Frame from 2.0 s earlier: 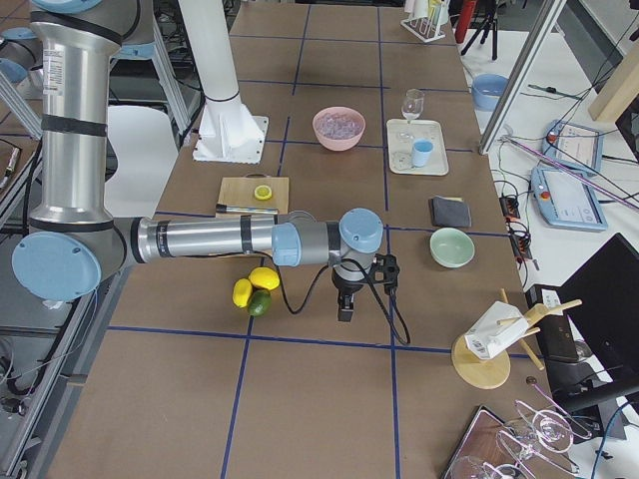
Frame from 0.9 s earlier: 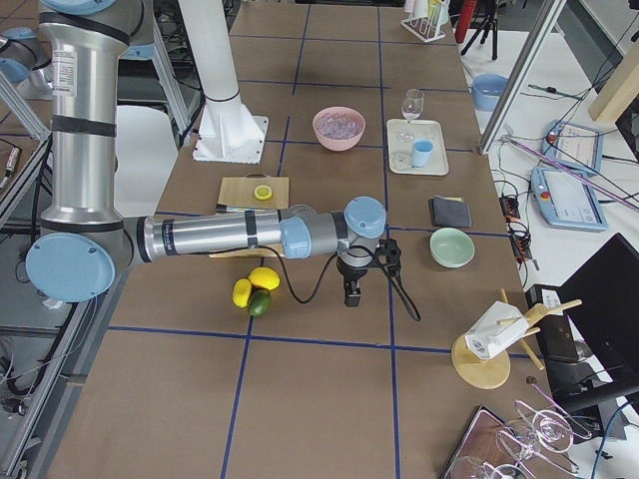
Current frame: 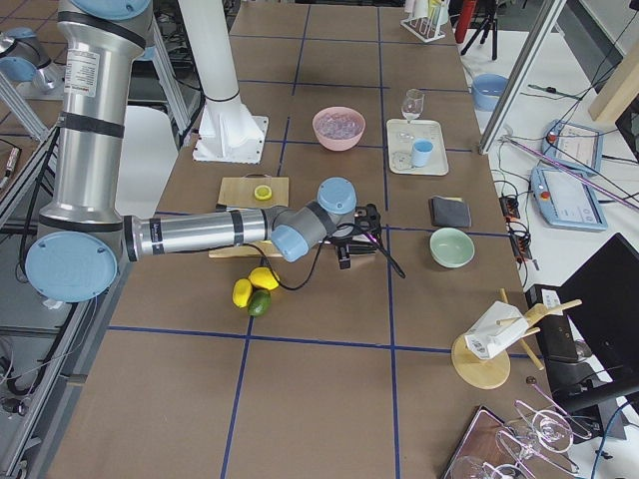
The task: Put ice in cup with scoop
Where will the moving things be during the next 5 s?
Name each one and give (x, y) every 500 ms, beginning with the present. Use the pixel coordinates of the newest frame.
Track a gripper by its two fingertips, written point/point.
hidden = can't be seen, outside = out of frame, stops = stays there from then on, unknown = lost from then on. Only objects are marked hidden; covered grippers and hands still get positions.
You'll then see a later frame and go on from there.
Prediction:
metal scoop: (350, 242) (350, 242) (350, 242) (350, 242) (350, 242) (351, 238) (351, 231) (348, 206) (342, 185) (336, 163) (332, 146)
robot's left gripper: outside/(359, 5) (368, 27)/(355, 31) (370, 42)/(353, 44) (375, 49)/(356, 53) (375, 52)/(356, 55) (375, 52)/(356, 55) (373, 60)/(354, 63) (362, 90)/(342, 92) (348, 112)/(328, 113) (347, 116)/(327, 116) (348, 118)/(328, 118)
robot's right gripper: (338, 236)/(344, 264) (335, 220)/(336, 246) (324, 220)/(323, 244) (319, 228)/(317, 250) (315, 233)/(313, 253) (315, 239)/(314, 250) (316, 235)/(316, 240) (313, 210)/(314, 215) (305, 194)/(307, 198) (307, 162)/(311, 166) (305, 134)/(309, 137)

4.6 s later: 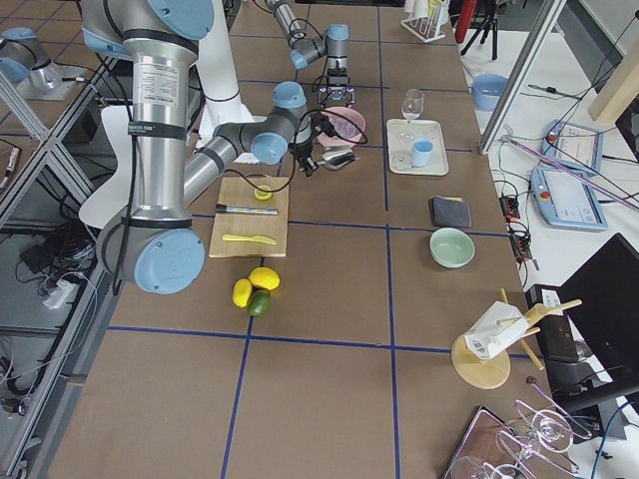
metal scoop: (335, 159) (331, 143) (327, 128) (326, 118) (327, 118) (329, 121) (329, 121) (329, 122) (331, 124) (333, 127) (335, 130)
robot's right gripper: (308, 154)/(312, 158) (304, 133)/(308, 136) (304, 127)/(308, 130) (306, 115)/(311, 117) (310, 115)/(315, 117) (317, 115)/(322, 117) (317, 118)/(323, 119) (316, 116)/(321, 118) (317, 120)/(323, 121) (324, 121)/(329, 122) (324, 129)/(330, 130)

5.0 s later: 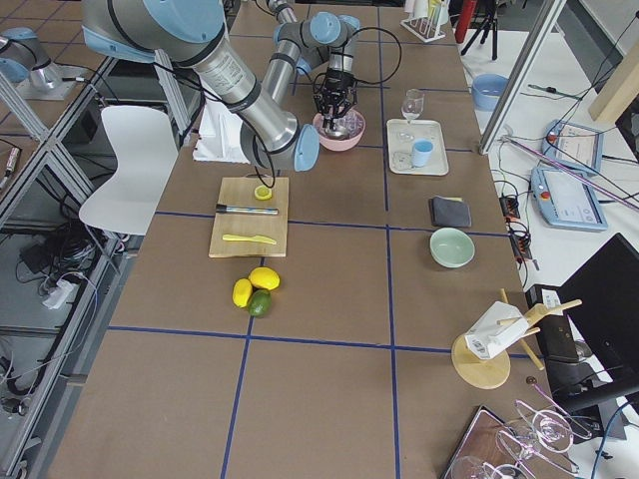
robot's left gripper: (350, 117)/(329, 117) (350, 116)/(329, 116) (349, 115)/(328, 114) (350, 114)/(329, 113) (350, 113)/(329, 112) (351, 108)/(330, 106) stops
robot's right gripper: (324, 129)/(330, 131) (320, 141)/(326, 143) (320, 144)/(326, 145) (321, 143)/(326, 145) (321, 142)/(326, 144) (320, 141)/(325, 142) (320, 137)/(325, 139) (323, 131)/(327, 133) (324, 128)/(329, 131) (317, 129)/(322, 131) (317, 129)/(321, 131)

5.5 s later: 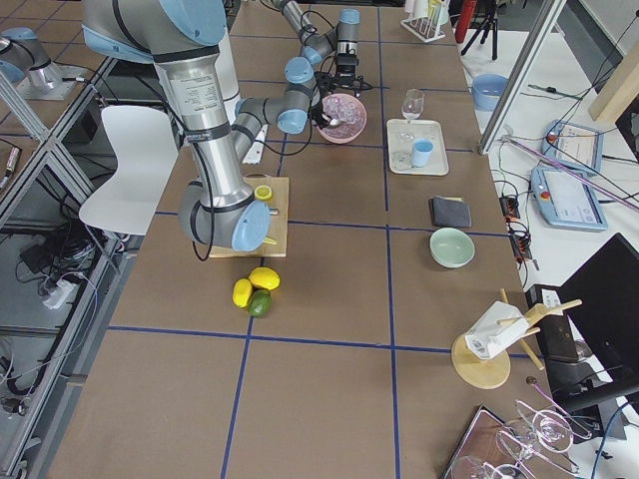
metal scoop: (338, 120) (338, 120) (338, 120) (338, 120) (343, 117) (351, 111) (361, 114) (381, 123) (396, 129) (397, 132) (398, 135)
robot's left gripper: (355, 104)/(334, 103) (357, 99)/(336, 98) (358, 96)/(337, 95) (359, 96)/(338, 95) (360, 95)/(339, 94) (366, 86)/(345, 86) (373, 73)/(353, 74) stops
robot's right gripper: (317, 125)/(322, 127) (316, 126)/(320, 129) (317, 127)/(321, 130) (318, 125)/(322, 129) (319, 120)/(323, 123) (328, 115)/(332, 118) (340, 120)/(344, 124) (359, 126)/(362, 130) (370, 129)/(372, 133) stops

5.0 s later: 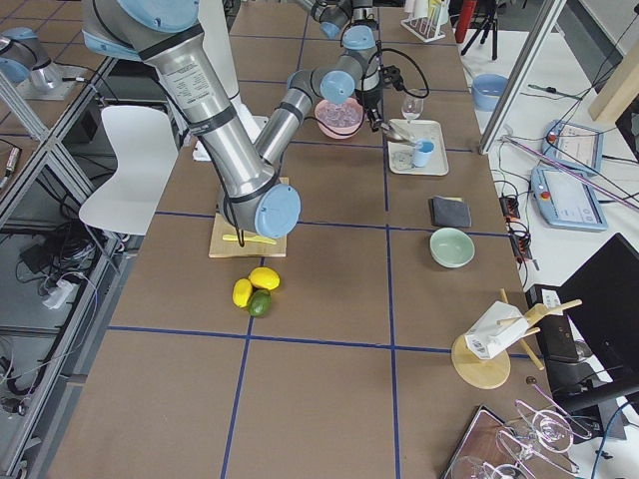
metal scoop: (398, 135) (398, 135) (398, 136) (395, 164) (390, 203) (382, 227) (369, 228) (361, 232) (357, 238) stops
robot's left gripper: (374, 69)/(354, 71) (373, 69)/(354, 71) (375, 68)/(355, 69) (379, 63)/(359, 65) (382, 60)/(362, 63) (382, 58)/(362, 61) (381, 55)/(362, 58) (381, 48)/(362, 51) (380, 40)/(363, 45) (383, 34)/(366, 39) (387, 25)/(372, 32)
robot's right gripper: (373, 128)/(375, 131) (375, 122)/(377, 126) (374, 130)/(376, 135) (361, 165)/(361, 170) (355, 205)/(355, 210) (354, 222)/(354, 227) (339, 222)/(339, 227) (329, 232)/(329, 237) (326, 236)/(326, 241) (324, 231)/(323, 244) (316, 225)/(315, 247)

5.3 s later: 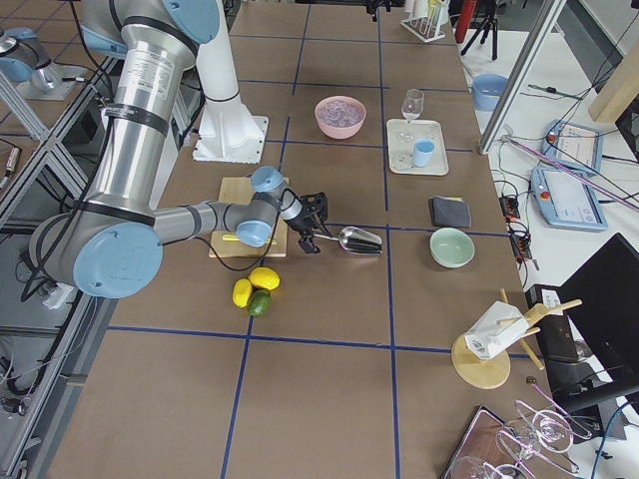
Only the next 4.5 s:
robot's left gripper: (387, 14)/(374, 23) outside/(373, 6) outside outside/(355, 0) outside outside outside stops
robot's right gripper: (318, 229)/(318, 251) (340, 239)/(342, 265) (356, 254)/(360, 283) (352, 271)/(356, 303) (350, 289)/(353, 323) (357, 289)/(361, 322) (359, 287)/(363, 320) (366, 281)/(372, 314) stops

